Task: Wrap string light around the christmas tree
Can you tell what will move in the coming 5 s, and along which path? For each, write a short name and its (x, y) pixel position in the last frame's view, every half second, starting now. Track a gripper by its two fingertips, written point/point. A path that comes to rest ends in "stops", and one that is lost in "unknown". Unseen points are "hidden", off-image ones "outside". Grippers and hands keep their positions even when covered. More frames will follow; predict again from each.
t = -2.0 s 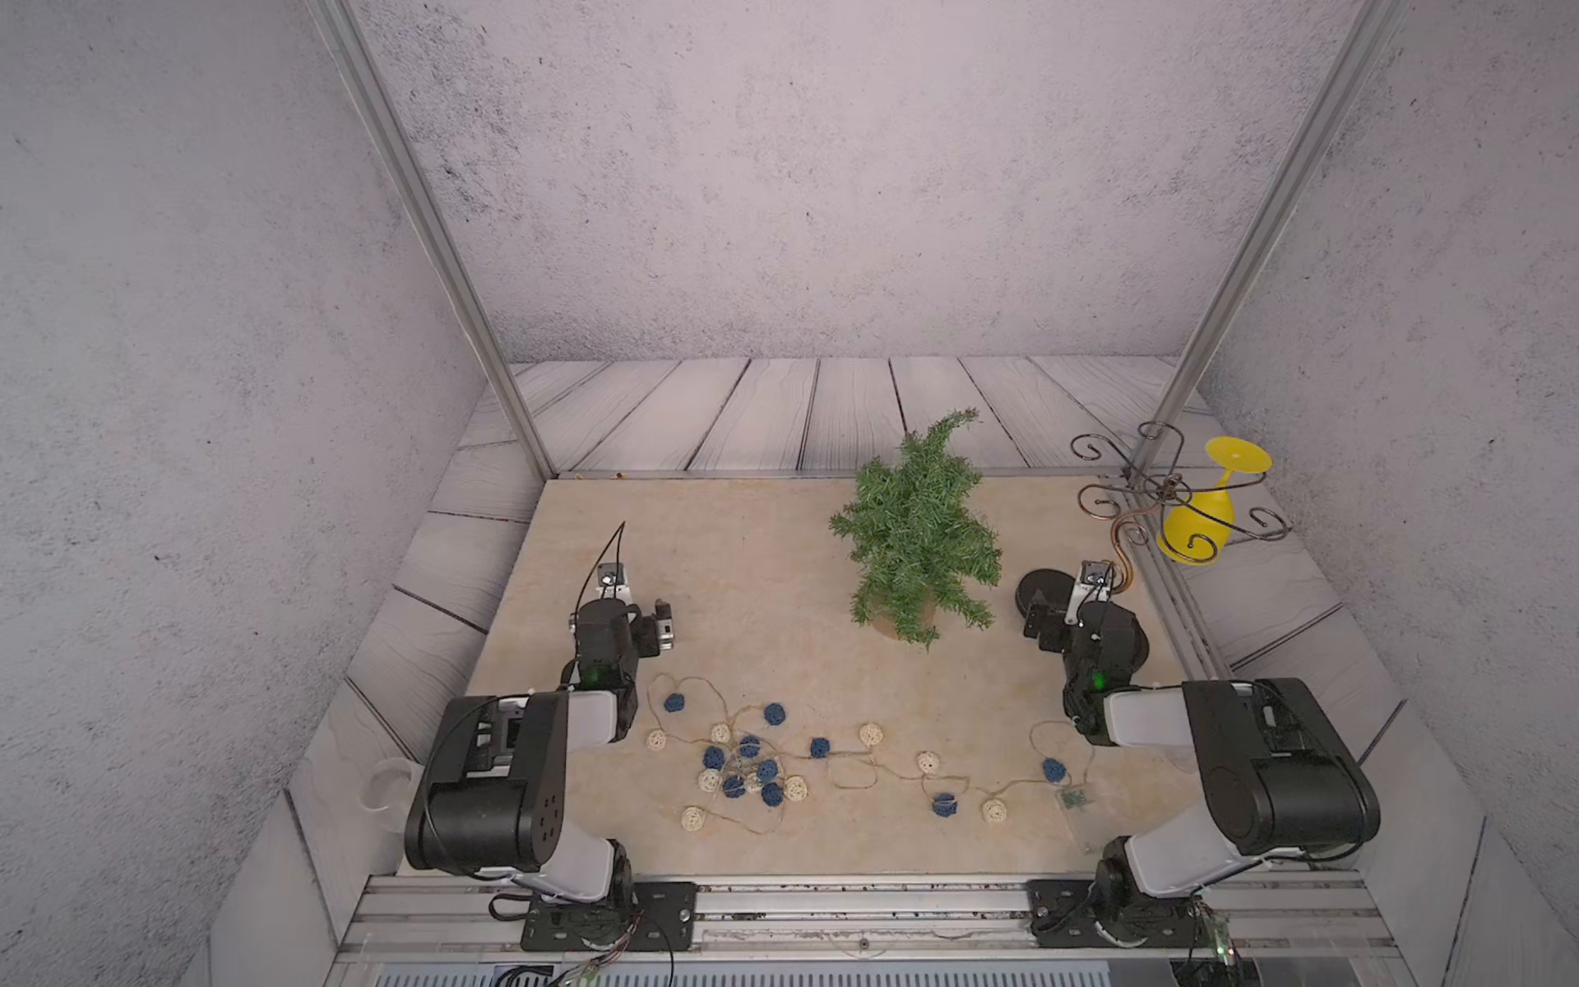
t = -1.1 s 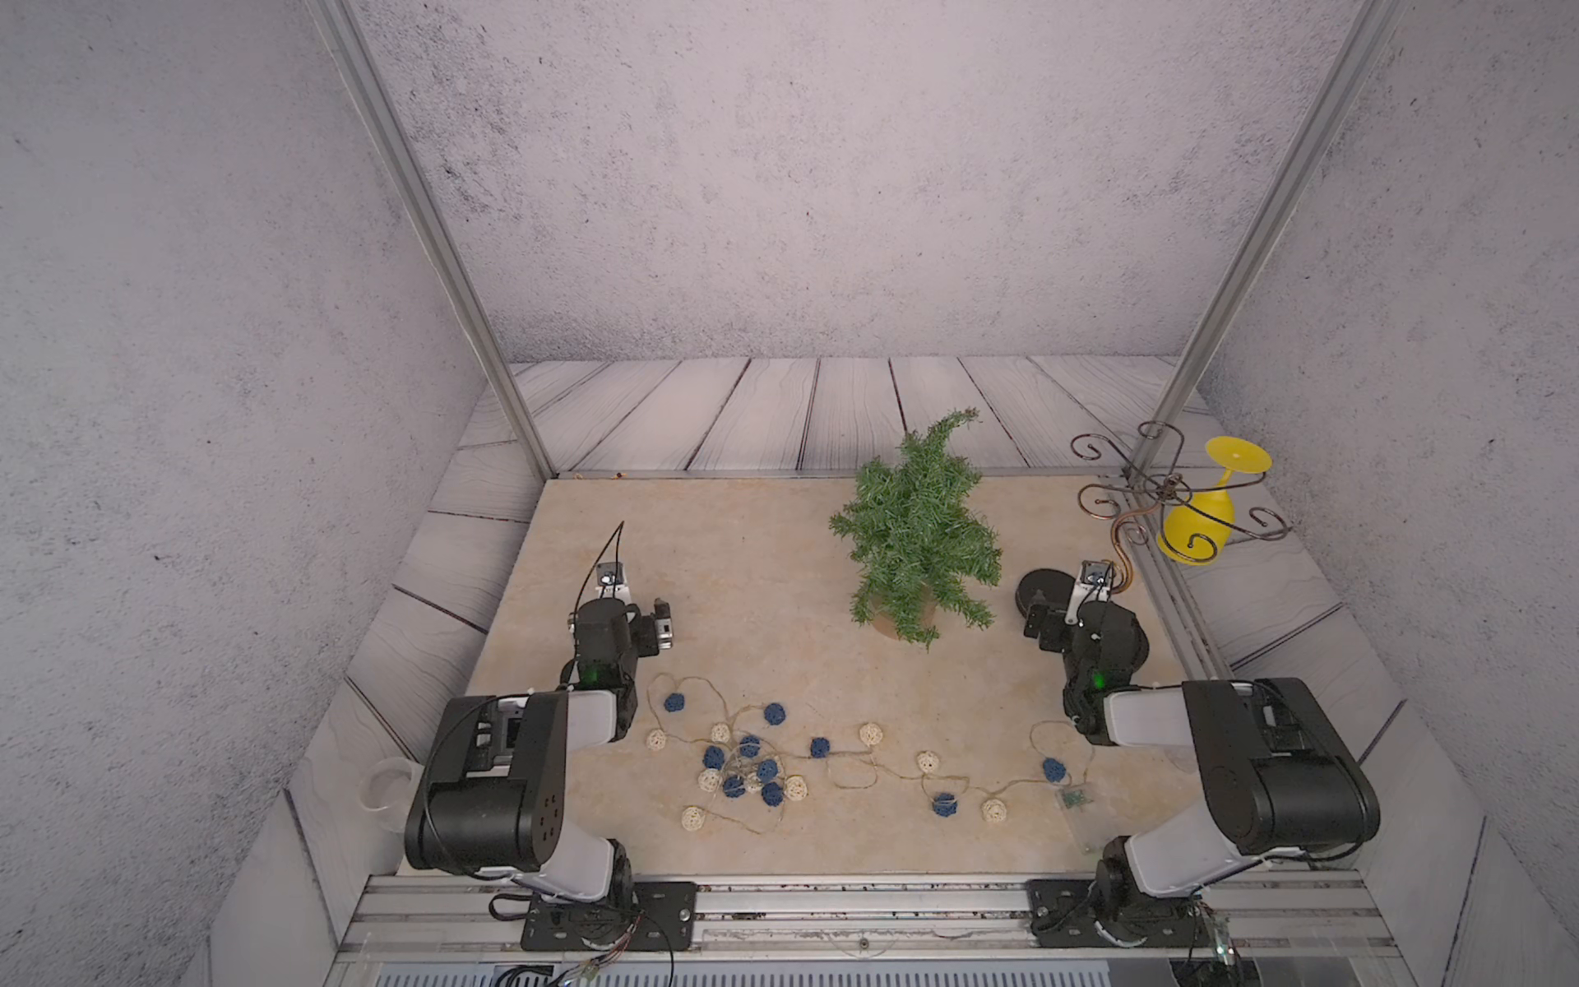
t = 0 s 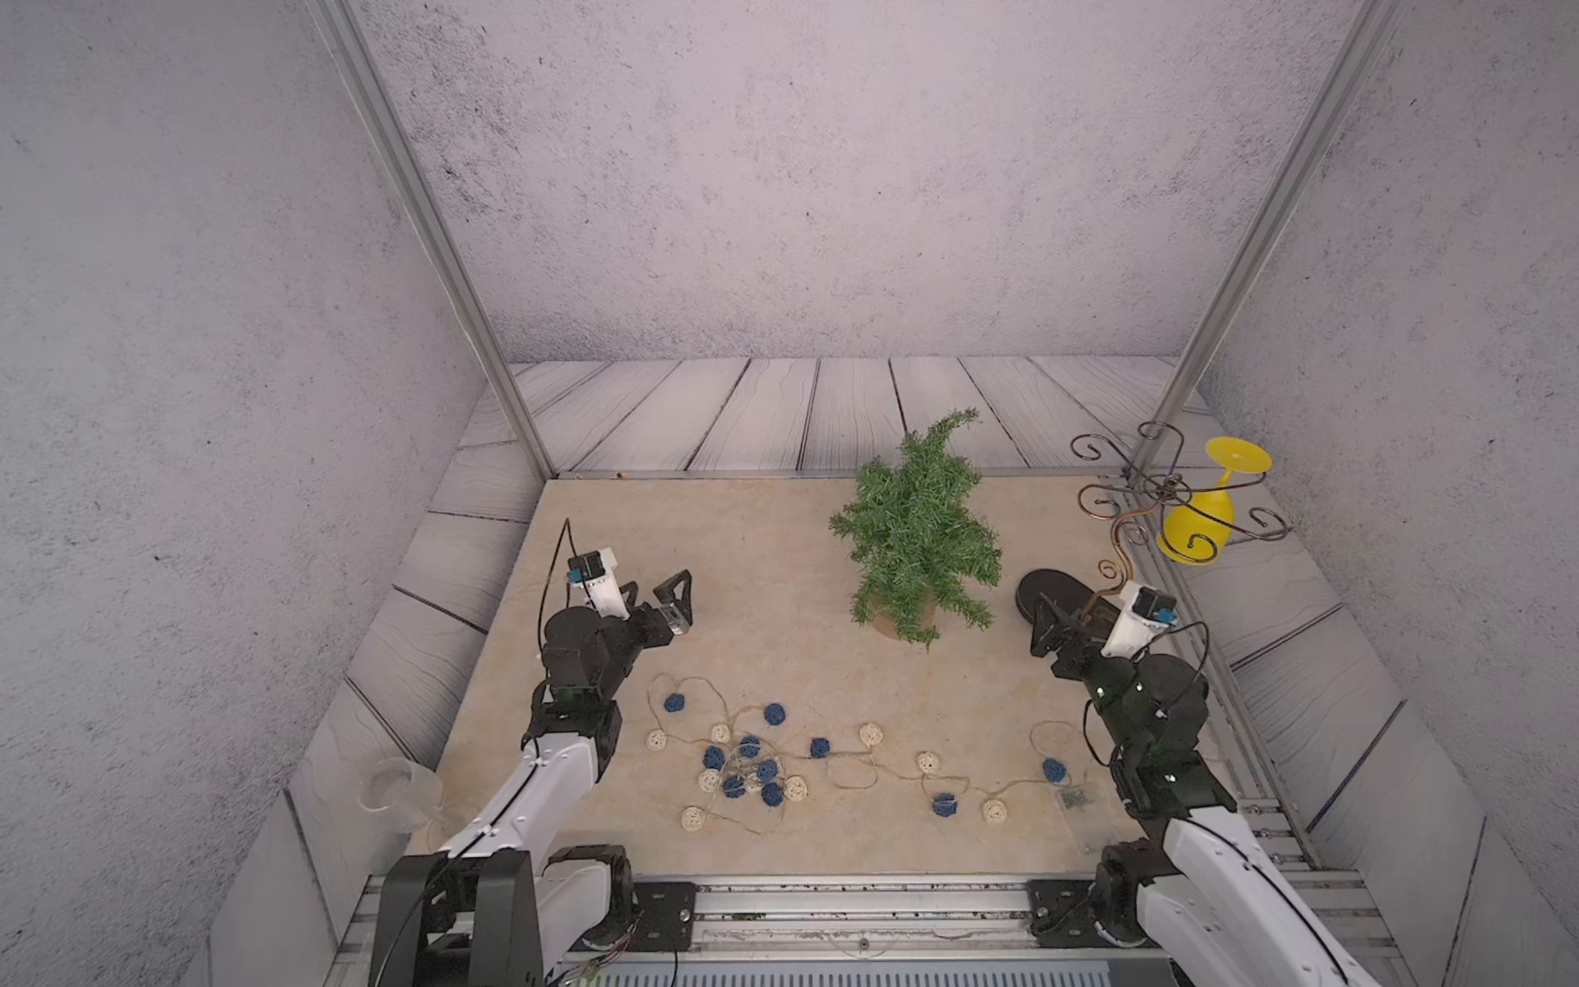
string light with blue and cream balls: (785, 762) (785, 762) (785, 762) (785, 762) (785, 762) (780, 745) (780, 742) (779, 734) (775, 717) (775, 696) (775, 672)
robot's left gripper: (637, 585)/(687, 574) (763, 630)/(801, 639) (818, 728)/(847, 756) (852, 752)/(862, 770) (854, 761)/(855, 764) (839, 676)/(840, 677) (836, 658)/(837, 660) (821, 637)/(823, 639) (759, 600)/(761, 601) (762, 542)/(764, 543) (758, 508)/(760, 509)
robot's right gripper: (1038, 598)/(1094, 610) (971, 672)/(1017, 683) (936, 747)/(989, 747) (948, 725)/(996, 725) (946, 724)/(992, 724) (920, 705)/(960, 690) (892, 712)/(919, 689) (893, 704)/(905, 693) (935, 636)/(938, 634) (989, 577)/(992, 576) (1022, 535)/(1024, 534)

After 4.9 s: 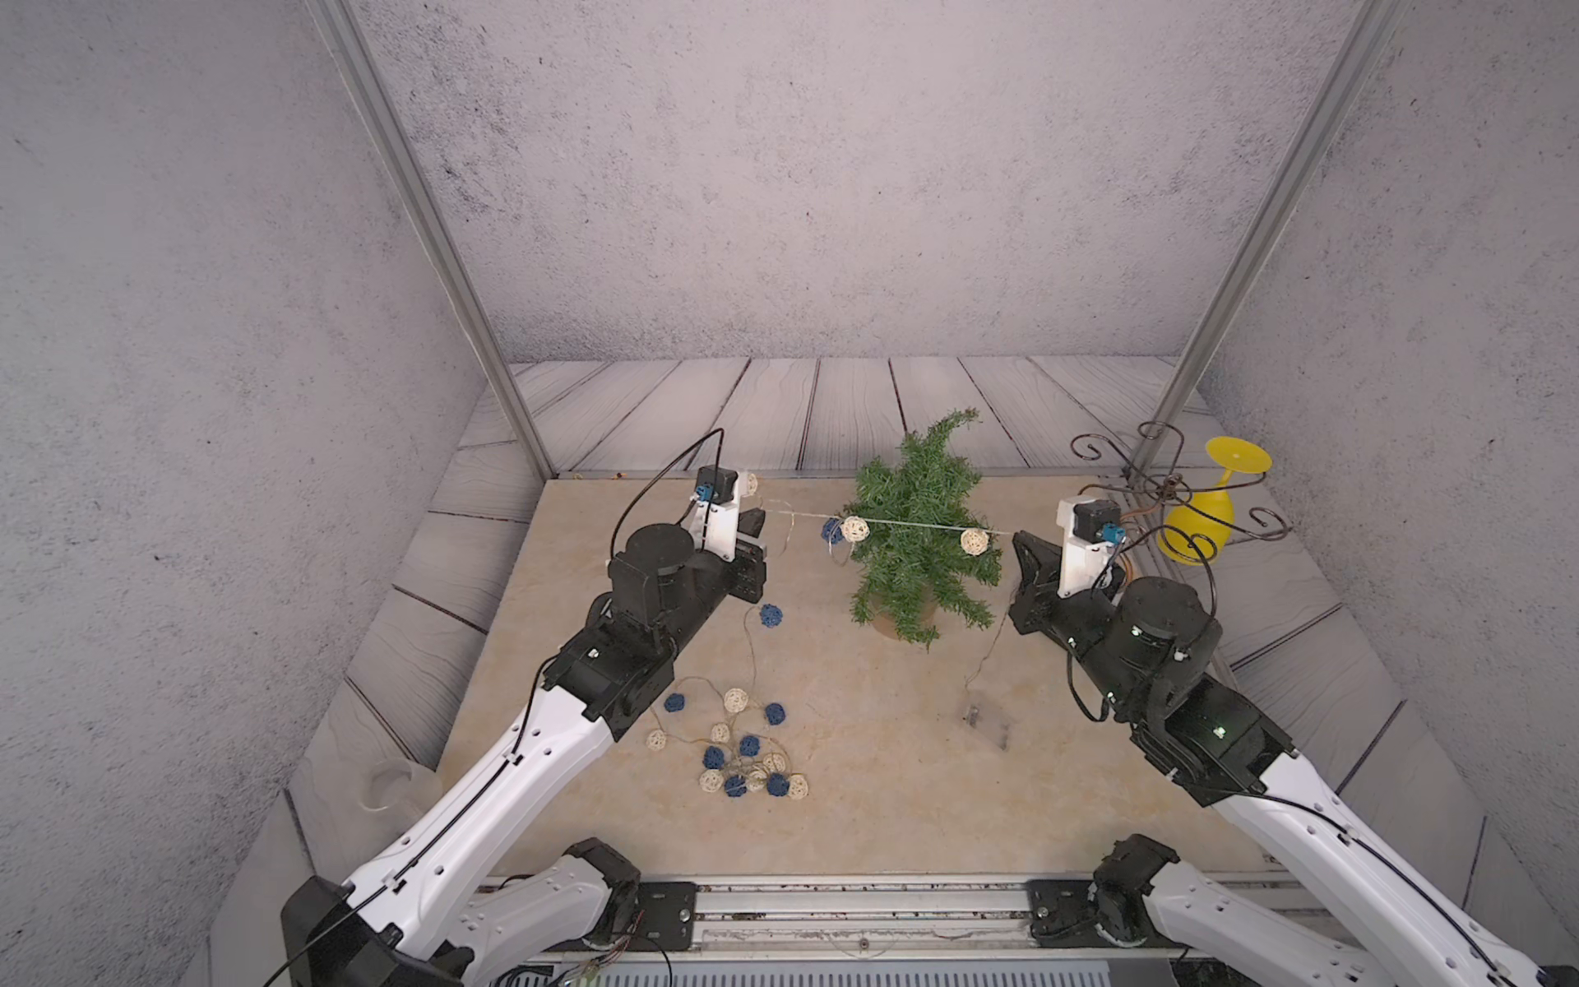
string light with blue and cream balls: (775, 676) (778, 657) (784, 634) (790, 610) (794, 605) (791, 630) (788, 647) (785, 655) (777, 654) stops
robot's left gripper: (756, 512)/(759, 513) (766, 487)/(768, 487) (800, 392)/(803, 393) (795, 347)/(797, 348) (811, 336)/(813, 336) (803, 402)/(805, 402) (808, 436)/(810, 436) (810, 454)/(812, 454) (781, 473)/(783, 473) (765, 456)/(766, 456) (759, 462)/(761, 461)
robot's right gripper: (1021, 535)/(1023, 534) (1016, 521)/(1019, 521) (1021, 468)/(1023, 468) (1041, 441)/(1043, 441) (1029, 426)/(1031, 426) (1002, 439)/(1004, 439) (1002, 468)/(1005, 468) (988, 477)/(991, 477) (970, 485)/(987, 484) (969, 482)/(1002, 483) (979, 484)/(1016, 486)

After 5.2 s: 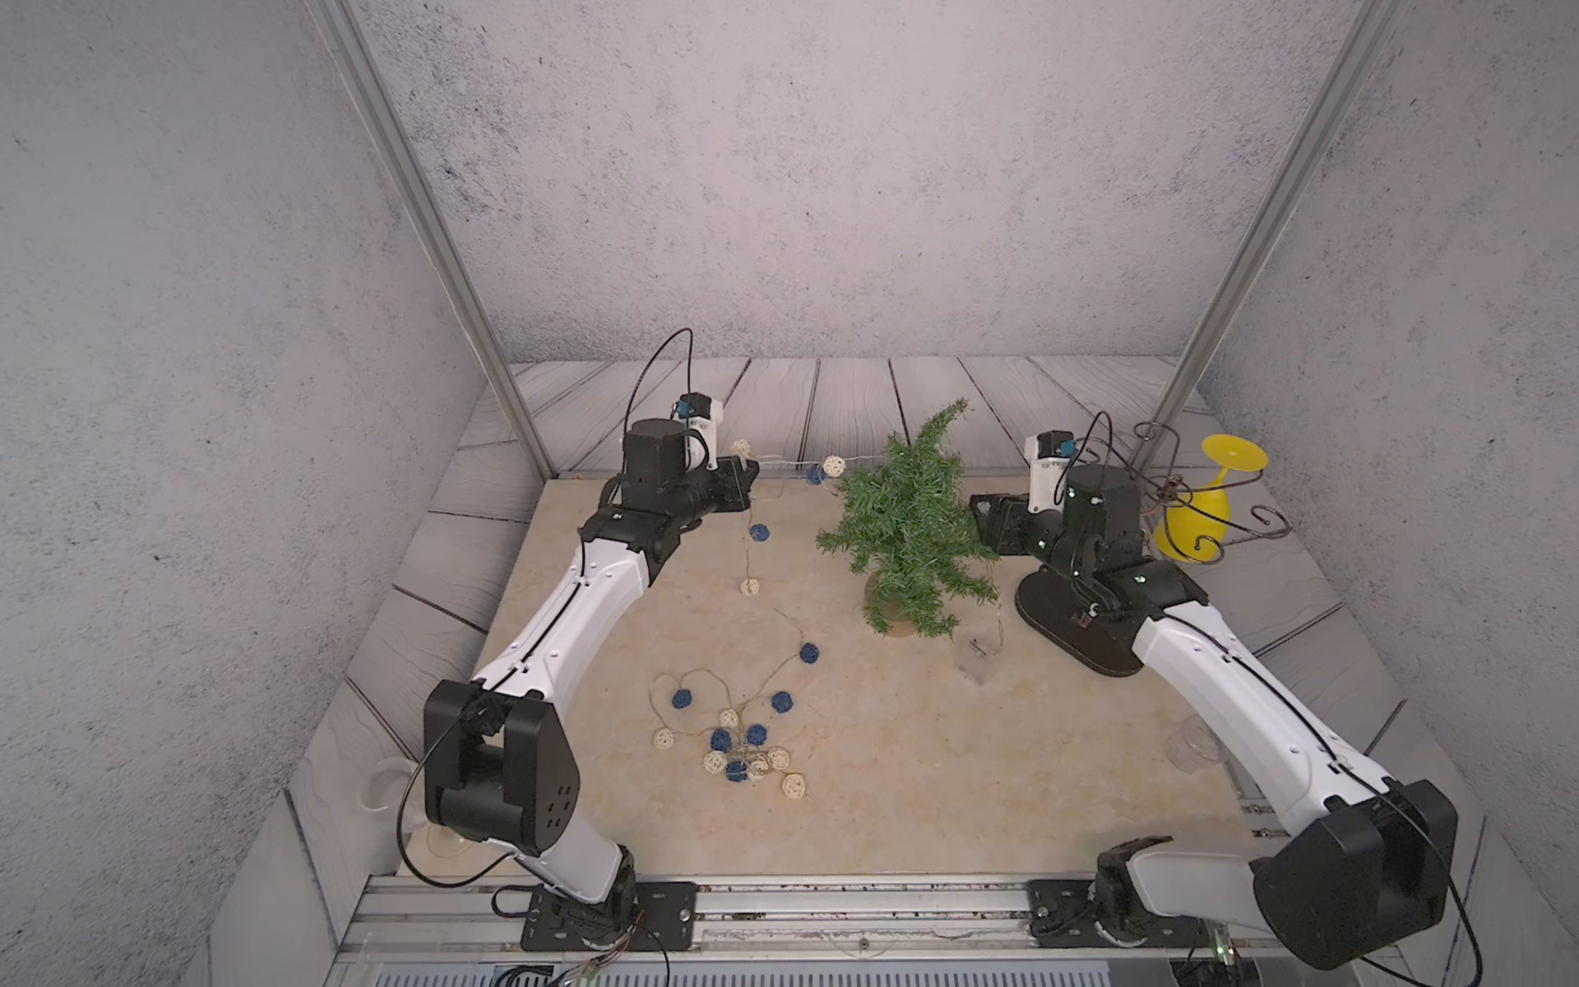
string light with blue and cream balls: (765, 654) (765, 661) (762, 674) (762, 679) (762, 682) (766, 686) (776, 689) (793, 698) (815, 703) (828, 706) (835, 711)
robot's left gripper: (755, 467)/(756, 467) (751, 495)/(752, 495) (754, 531)/(756, 531) (768, 543)/(769, 543) (768, 538)/(769, 538) (767, 537)/(769, 537) (781, 541)/(782, 541) (799, 557)/(803, 557) (792, 568)/(810, 571) (886, 669)/(913, 715) (922, 688)/(926, 696)
robot's right gripper: (971, 500)/(1008, 502) (959, 547)/(1002, 546) (891, 649)/(932, 627) (818, 685)/(855, 654) (741, 650)/(775, 622) (768, 632)/(770, 631) (841, 632)/(842, 631) (924, 647)/(926, 646) (974, 649)/(976, 648) (971, 627)/(973, 626) (990, 599)/(992, 599)

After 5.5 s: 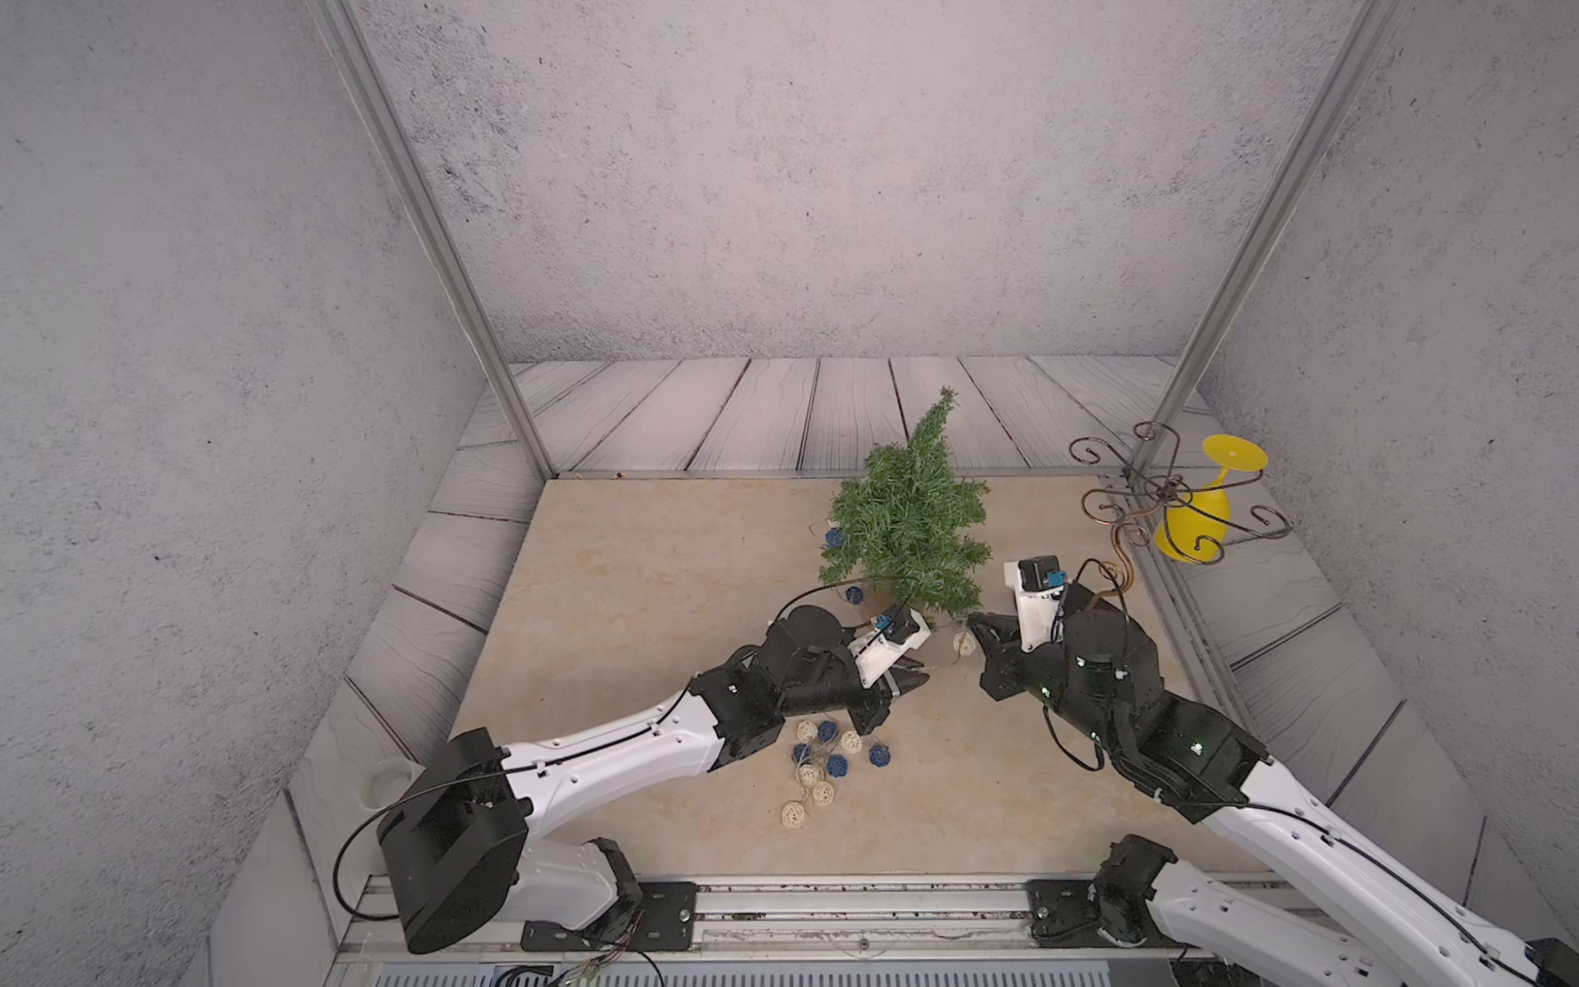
robot's left gripper: (923, 670)/(927, 678) (914, 664)/(934, 696) (921, 662)/(922, 664) (916, 664)/(942, 696) (941, 644)/(955, 659) (905, 649)/(906, 651) (844, 700)/(845, 702) (839, 717)/(840, 719) (833, 717)/(834, 719) (796, 689)/(798, 690) (792, 680)/(793, 682)
robot's right gripper: (971, 618)/(973, 617) (960, 617)/(962, 616) (961, 625)/(963, 625) (952, 622)/(954, 621) (952, 621)/(954, 621) (939, 639)/(968, 629) (891, 655)/(921, 625) (839, 696)/(856, 650) (815, 647)/(823, 626) (820, 582)/(821, 580) (835, 559)/(836, 557)

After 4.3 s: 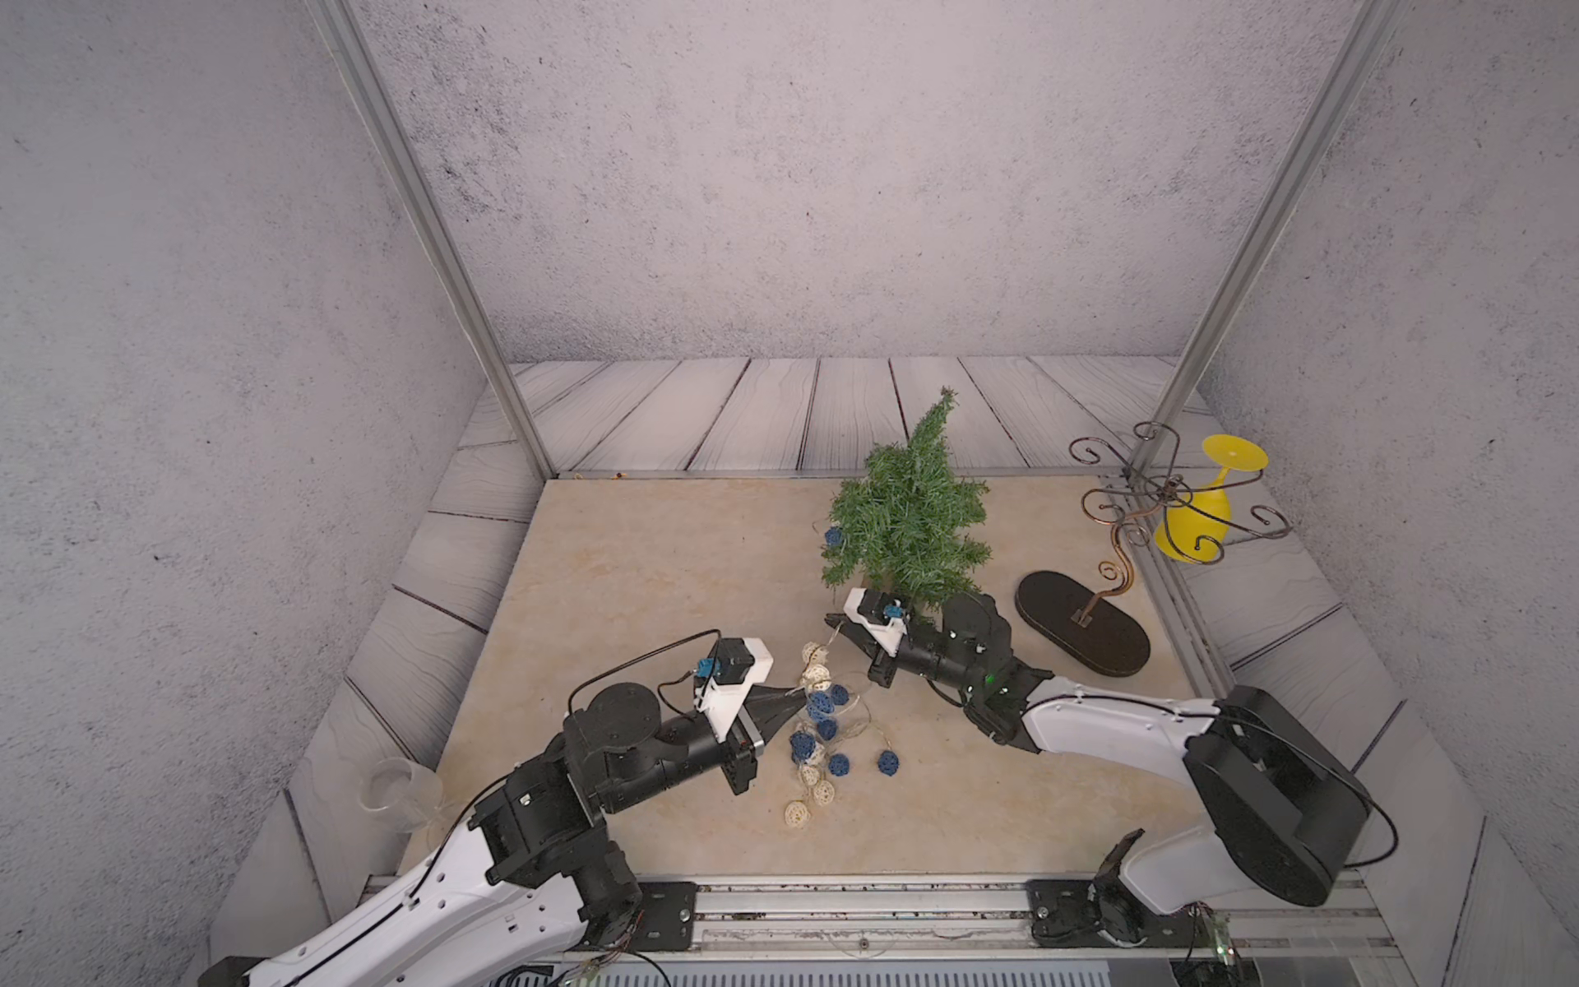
string light with blue and cream balls: (829, 713) (822, 698) (830, 690) (842, 672) (855, 650) (868, 597) (876, 580) (879, 577) stops
robot's left gripper: (806, 696)/(808, 698) (791, 683)/(793, 685) (780, 650)/(782, 652) (800, 553)/(802, 554) (877, 466)/(879, 468) (893, 381)/(894, 383) (913, 392)/(915, 393) (914, 399)/(916, 400) (908, 405)/(910, 406) (913, 390)/(915, 392) (878, 380)/(880, 382)
robot's right gripper: (826, 621)/(826, 619) (823, 561)/(824, 559) (881, 543)/(883, 541) (969, 540)/(971, 539) (1011, 531)/(1014, 531) (1015, 533)/(1023, 533) (977, 540)/(1019, 537) (939, 475)/(970, 459) (938, 435)/(940, 434) (989, 374)/(991, 373) (943, 384)/(944, 383)

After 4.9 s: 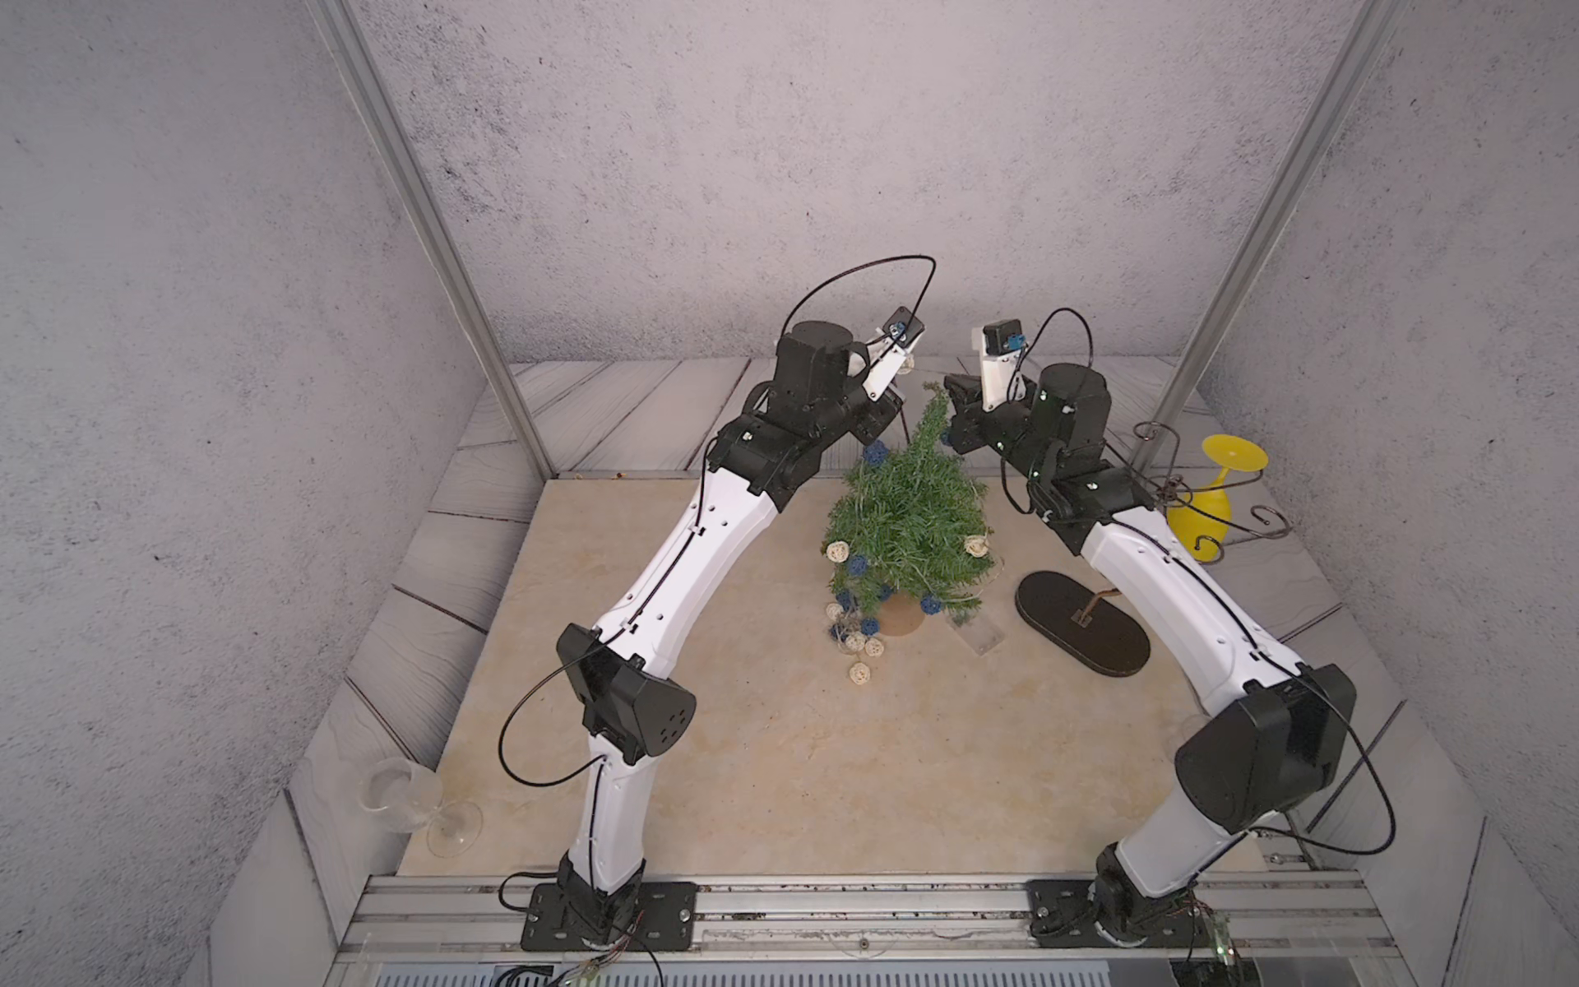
robot's left gripper: (887, 369)/(889, 371) (859, 392)/(861, 393) (836, 410)/(838, 410) (835, 449)/(837, 450) (836, 480)/(838, 480) (832, 448)/(833, 448) (826, 468)/(828, 468) (835, 487)/(836, 487) (838, 486)/(839, 486) (833, 481)/(836, 482) (773, 487)/(807, 490)
robot's right gripper: (949, 379)/(951, 378) (948, 379)/(957, 376) (955, 386)/(986, 380) (954, 422)/(992, 416) (961, 453)/(1007, 443) (972, 443)/(1023, 433) (981, 453)/(1047, 445) (915, 540)/(970, 515) (820, 550)/(852, 524) (814, 523)/(816, 522) (827, 528)/(828, 527)

